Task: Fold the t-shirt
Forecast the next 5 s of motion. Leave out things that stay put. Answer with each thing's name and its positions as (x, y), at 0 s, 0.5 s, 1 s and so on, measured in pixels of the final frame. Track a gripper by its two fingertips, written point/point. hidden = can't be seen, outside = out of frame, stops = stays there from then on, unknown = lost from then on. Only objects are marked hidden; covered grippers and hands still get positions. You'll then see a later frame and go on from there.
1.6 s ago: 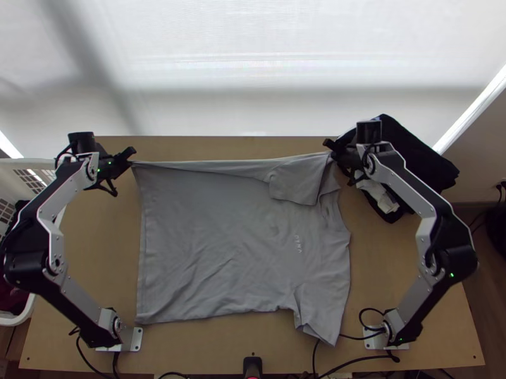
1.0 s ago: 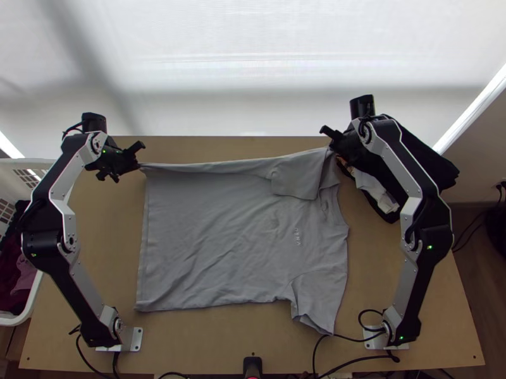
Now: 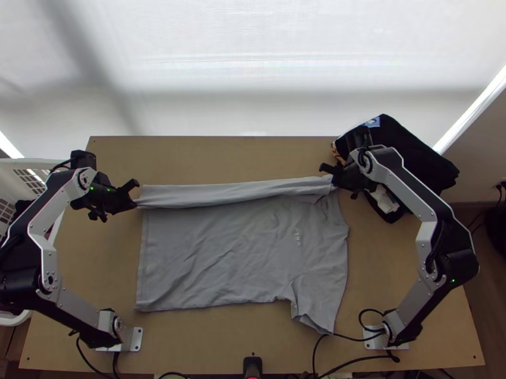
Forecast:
robot's left gripper: (136, 205)/(136, 205) (135, 211)/(135, 211) (138, 210)/(138, 210) (129, 214)/(129, 214) (130, 220)/(130, 220) (126, 217)/(126, 217) (124, 212)/(124, 212) (121, 217)/(121, 217) (122, 247)/(122, 247) (121, 286)/(121, 286) (128, 307)/(128, 307)
robot's right gripper: (336, 182)/(336, 182) (337, 196)/(337, 196) (346, 198)/(346, 198) (363, 230)/(363, 230) (354, 266)/(354, 266) (349, 281)/(349, 281) (344, 289)/(344, 289) (341, 290)/(341, 290) stops

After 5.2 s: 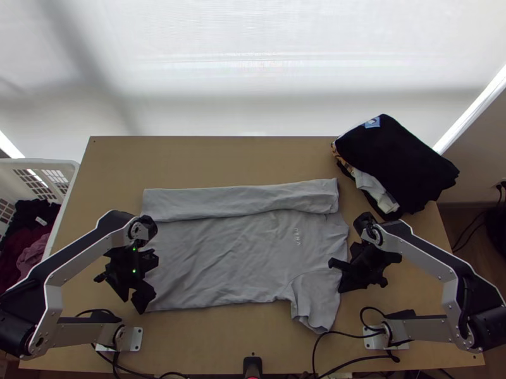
grey t-shirt: (244, 247) (244, 247) (244, 247) (245, 246) (247, 245) (248, 243) (246, 229) (243, 215) (242, 210) stops
robot's left gripper: (135, 306)/(135, 306) (139, 309)/(139, 309) (142, 306)/(142, 306) (141, 296)/(141, 296) (127, 288)/(150, 300) (125, 267)/(149, 276) (123, 242)/(149, 247) (122, 206)/(149, 206) (124, 187)/(151, 186) (144, 185)/(144, 185) (126, 162)/(126, 162)
robot's right gripper: (338, 290)/(338, 290) (338, 290)/(338, 290) (338, 290)/(338, 290) (343, 288)/(343, 288) (352, 286)/(352, 286) (340, 265)/(367, 272) (340, 238)/(367, 245) (350, 204)/(350, 204) (337, 181)/(343, 184) (338, 172)/(338, 172) (345, 139)/(345, 139)

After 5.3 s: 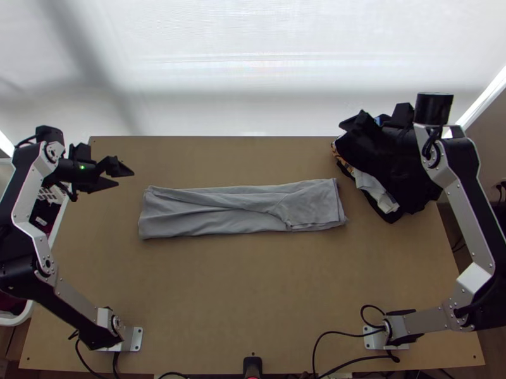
grey t-shirt: (241, 209) (241, 209) (241, 209) (241, 209) (242, 209) (224, 208) (203, 206) (210, 203) (225, 201) (234, 204) (242, 204)
robot's left gripper: (127, 179)/(127, 179) (137, 203)/(137, 203) (151, 208)/(151, 208) (145, 211)/(145, 211) (156, 211)/(156, 211) (151, 208)/(151, 208) (104, 193)/(104, 193) (163, 160)/(163, 160) (207, 166)/(207, 166) (243, 180)/(243, 180) (273, 172)/(273, 172)
robot's right gripper: (348, 128)/(348, 128) (357, 118)/(357, 118) (361, 115)/(361, 115) (367, 113)/(367, 113) (367, 112)/(367, 112) (368, 109)/(368, 109) (369, 109)/(369, 109) (377, 112)/(377, 112) (376, 117)/(376, 117) (373, 124)/(373, 124) (350, 142)/(350, 142)

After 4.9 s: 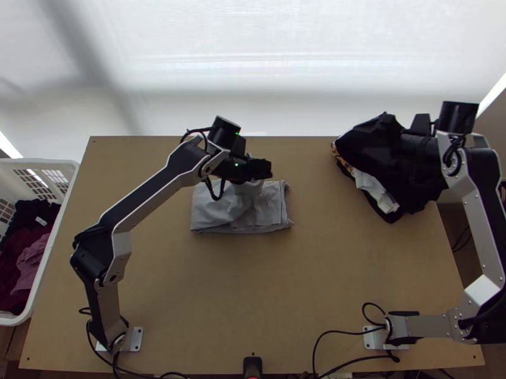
grey t-shirt: (241, 205) (243, 202) (244, 204) (247, 207) (247, 207) (247, 207) (245, 207) (245, 203) (269, 178) (316, 133) (350, 99)
robot's left gripper: (268, 176)/(268, 176) (275, 165)/(275, 165) (274, 178)/(274, 178) (246, 153)/(246, 153) (193, 126)/(193, 126) (185, 124)/(185, 124) (168, 116)/(168, 116) (162, 113)/(162, 113) stops
robot's right gripper: (356, 137)/(356, 137) (337, 149)/(337, 149) (337, 150)/(337, 150) (316, 181)/(316, 181) (300, 209)/(300, 209) (290, 210)/(290, 210) (271, 204)/(271, 204) (268, 203)/(268, 203) (281, 167)/(281, 167) (326, 109)/(326, 109) (364, 64)/(364, 64)

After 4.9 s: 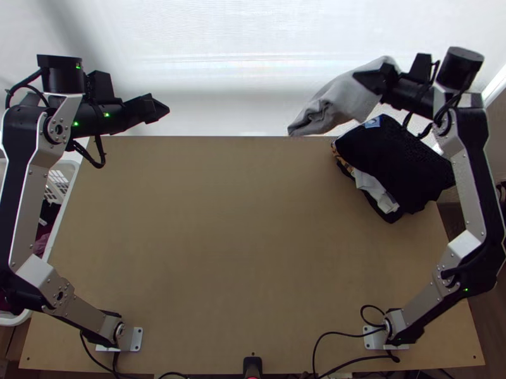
grey t-shirt: (345, 99) (372, 99) (380, 110) (389, 121) (398, 132) (399, 144) (399, 147) stops
robot's left gripper: (159, 112)/(159, 112) (156, 111)/(156, 111) (156, 110)/(156, 110) (158, 111)/(158, 111) (161, 111)/(161, 111) (161, 111)/(161, 111) (159, 110)/(159, 110) (147, 106)/(147, 106) (130, 101)/(130, 101) (107, 87)/(107, 87) (62, 103)/(62, 103)
robot's right gripper: (354, 71)/(354, 71) (385, 71)/(385, 71) (404, 67)/(404, 67) (411, 95)/(411, 95) (426, 119)/(426, 119) (449, 145)/(449, 145) (488, 139)/(488, 139) (449, 106)/(449, 106) (431, 142)/(431, 142) (448, 129)/(448, 129) (466, 103)/(466, 103)

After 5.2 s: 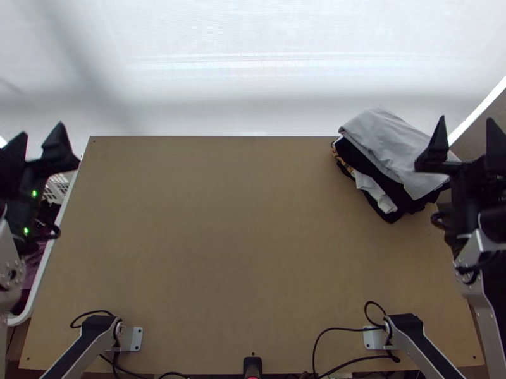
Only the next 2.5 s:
robot's left gripper: (44, 127)/(44, 127) (38, 183)/(38, 183) (70, 220)/(70, 220) (98, 228)/(98, 228) (106, 229)/(106, 229) (107, 230)/(107, 230)
robot's right gripper: (465, 115)/(465, 115) (413, 184)/(413, 184) (401, 221)/(401, 221) (376, 229)/(376, 229) (373, 232)/(373, 232) (373, 232)/(373, 232)

